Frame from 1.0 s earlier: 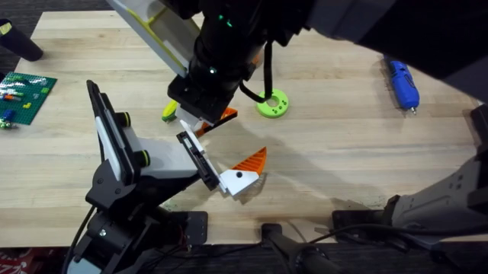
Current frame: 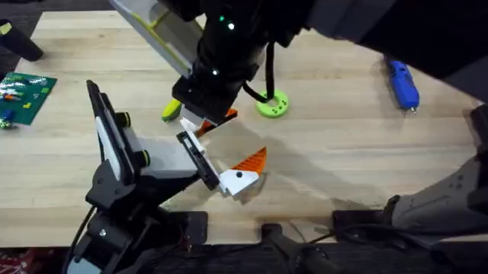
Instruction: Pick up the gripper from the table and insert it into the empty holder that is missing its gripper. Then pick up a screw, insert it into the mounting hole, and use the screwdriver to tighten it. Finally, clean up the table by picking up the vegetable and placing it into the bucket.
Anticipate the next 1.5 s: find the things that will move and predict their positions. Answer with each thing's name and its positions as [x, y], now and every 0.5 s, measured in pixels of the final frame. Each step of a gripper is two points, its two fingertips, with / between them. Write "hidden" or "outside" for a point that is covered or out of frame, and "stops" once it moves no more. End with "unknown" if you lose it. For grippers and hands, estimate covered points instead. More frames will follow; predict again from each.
right gripper: [214, 104]/[208, 100] [219, 97]/[213, 94] [224, 92]/[218, 88] [223, 94]/[217, 90]

